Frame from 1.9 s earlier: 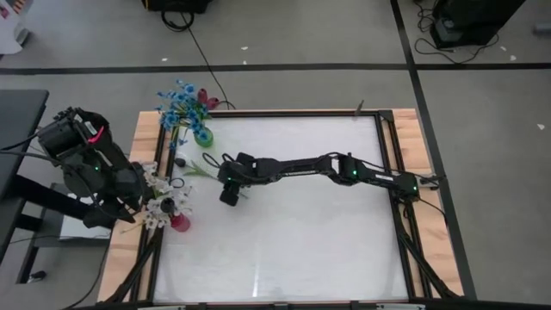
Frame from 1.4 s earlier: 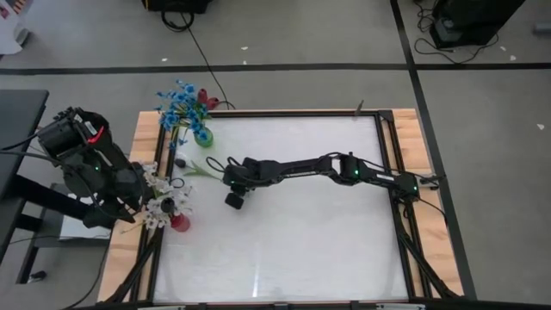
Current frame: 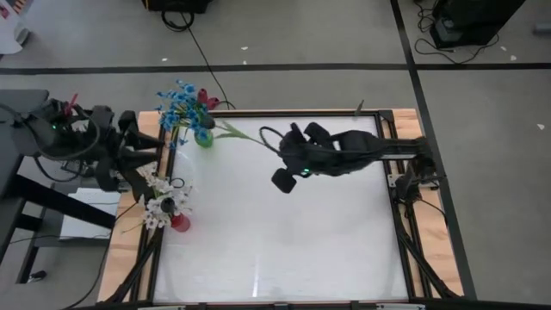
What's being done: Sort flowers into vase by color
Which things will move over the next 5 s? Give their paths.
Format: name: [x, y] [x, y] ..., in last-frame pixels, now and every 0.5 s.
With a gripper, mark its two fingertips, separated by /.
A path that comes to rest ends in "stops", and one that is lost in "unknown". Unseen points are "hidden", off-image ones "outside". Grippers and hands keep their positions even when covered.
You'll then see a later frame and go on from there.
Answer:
black tulip with green stem: [243, 137] [228, 135] [213, 133] [208, 135] [203, 161] [180, 206] [131, 230] [87, 181] [109, 173] [134, 184] [143, 192]
robot's left gripper: [167, 145]/[165, 158] [199, 154]/[202, 171] [214, 123]/[222, 145] [211, 117]/[213, 123] [200, 148]/[200, 149] [214, 225]/[214, 226] [138, 250]/[138, 251] [87, 200]/[86, 201] [118, 174]/[118, 174] [141, 189]/[141, 190] [150, 202]/[150, 203]
robot's right gripper: [280, 154]/[280, 154] [279, 153]/[279, 153] [272, 155]/[272, 155] [270, 159]/[270, 158] [277, 165]/[284, 151] [277, 159]/[284, 145] [276, 153]/[285, 141] [270, 158]/[280, 149] [263, 167]/[274, 160] stops

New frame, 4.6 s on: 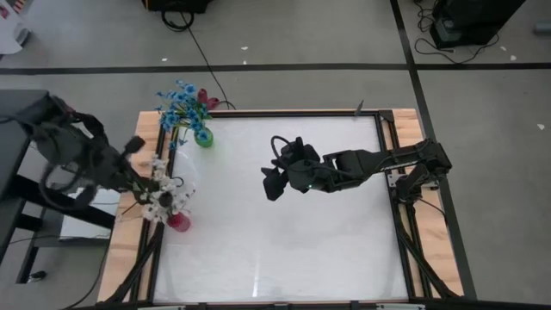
black tulip with green stem: [139, 187] [144, 193] [148, 198] hidden hidden hidden [142, 220] [144, 225] [173, 249] [193, 262] [194, 262]
robot's left gripper: [146, 193]/[145, 194] [151, 203]/[151, 203] [154, 212]/[154, 212] [162, 222]/[161, 223] [153, 226]/[152, 226] [151, 225]/[150, 225] [151, 221]/[147, 226] [146, 213]/[132, 231] [132, 210]/[111, 228] [143, 191]/[131, 205] [106, 226]/[96, 233]
robot's right gripper: [262, 169]/[272, 161] [262, 172]/[271, 163] [262, 174]/[271, 165] [260, 176]/[269, 166] [255, 177]/[263, 167] [251, 177]/[258, 166] [251, 178]/[258, 167] [251, 179]/[257, 168] [249, 178]/[255, 168] [257, 172]/[265, 163] [230, 197]/[235, 187]

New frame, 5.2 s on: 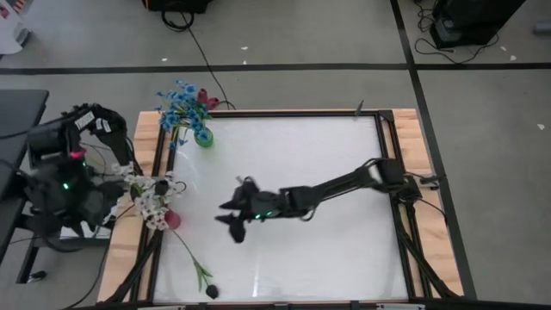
black tulip with green stem: [194, 262] [194, 262] [194, 262] [210, 245] stops
pink vase with white flowers and a black tulip: [161, 202] [161, 202] [161, 202] [164, 178] [166, 184] stops
robot's left gripper: [93, 232]/[83, 238] [109, 232]/[103, 240] [136, 225]/[134, 233] [148, 226]/[147, 234] [147, 234]/[146, 242] [158, 228]/[159, 235] [172, 246]/[171, 253] [180, 248]/[183, 254] [192, 251]/[196, 256] [184, 236]/[189, 240] [192, 224]/[197, 229]
robot's right gripper: [216, 216]/[221, 205] [191, 220]/[194, 208] [193, 219]/[196, 208] [198, 219]/[201, 207] [189, 202]/[193, 190] [197, 190]/[202, 177] [209, 198]/[211, 185] [221, 177]/[223, 165] [244, 173]/[246, 161] [266, 146]/[269, 132] [306, 117]/[313, 103]

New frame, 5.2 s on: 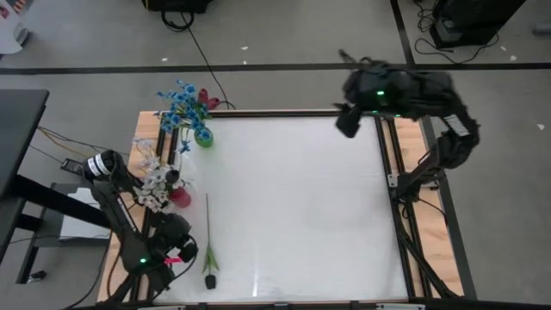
pink vase with white flowers and a black tulip: [168, 184] [168, 184] [168, 184] [172, 184] [173, 183] [172, 181] [171, 178] [170, 178] [171, 181] [176, 191] [185, 205]
robot's left gripper: [186, 221]/[191, 227] [187, 252]/[185, 260] [192, 228]/[191, 235] [193, 196]/[190, 209] [195, 186]/[190, 198] [183, 190]/[178, 202] [177, 192]/[173, 204] [173, 190]/[169, 207] [174, 192]/[171, 206] [193, 202]/[190, 217] [196, 227]/[192, 243]
robot's right gripper: [331, 106]/[340, 92] [344, 123]/[352, 111] [329, 150]/[337, 137] [327, 150]/[334, 136] [327, 150]/[334, 135] [328, 154]/[334, 139] [328, 152]/[334, 137] [328, 152]/[334, 137] [328, 151]/[334, 136] [326, 145]/[333, 131] [326, 145]/[332, 131]

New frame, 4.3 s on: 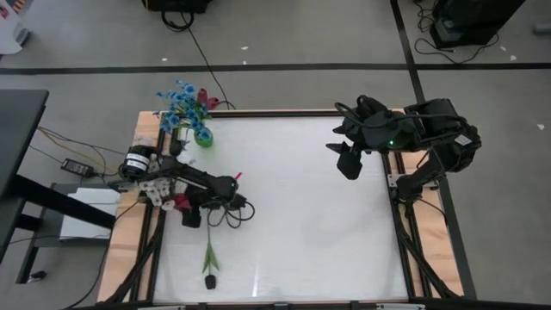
black tulip with green stem: [209, 244] [212, 244] [214, 245] [217, 245] [217, 245] [217, 245] [217, 245] [217, 245] [217, 245] [217, 245] [227, 245]
pink vase with white flowers and a black tulip: [172, 185] [181, 199] [191, 214] [200, 228] stops
robot's left gripper: [184, 195]/[181, 210] [194, 217]/[190, 233] [202, 229]/[197, 246] [203, 229]/[198, 250] [239, 225]/[232, 248] [264, 192]/[261, 218] [231, 145]/[235, 161] [200, 149]/[203, 158] [181, 155]/[184, 162] stops
robot's right gripper: [327, 147]/[334, 132] [326, 145]/[332, 131] [323, 145]/[330, 131] [318, 143]/[326, 126] [318, 145]/[325, 129] [324, 150]/[330, 133] [298, 165]/[301, 147] [265, 199]/[264, 184] [236, 213]/[236, 200] [212, 218]/[214, 206] [235, 218]/[235, 213]

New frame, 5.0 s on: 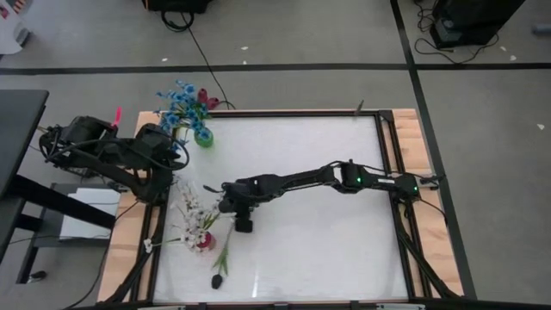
black tulip with green stem: [227, 245] [235, 242] [242, 239] [250, 235] [263, 229] [288, 206] [293, 178] [269, 164] [250, 145] [248, 142] [247, 140]
robot's left gripper: [180, 156]/[183, 164] [180, 156]/[183, 164] [180, 154]/[183, 161] [180, 154]/[183, 161] [179, 153]/[183, 160] [179, 148]/[183, 156] [194, 142]/[197, 150] [194, 137]/[196, 146] [204, 129]/[206, 141] [227, 119]/[231, 137] [239, 121]/[242, 135]
robot's right gripper: [235, 218]/[235, 213] [262, 211]/[261, 204] [249, 242]/[245, 234] [248, 239]/[245, 233] [257, 229]/[257, 229] [291, 203]/[291, 203] [291, 178]/[291, 178] [270, 167]/[270, 167] [254, 148]/[254, 148] [251, 142]/[251, 142] [249, 141]/[249, 141]

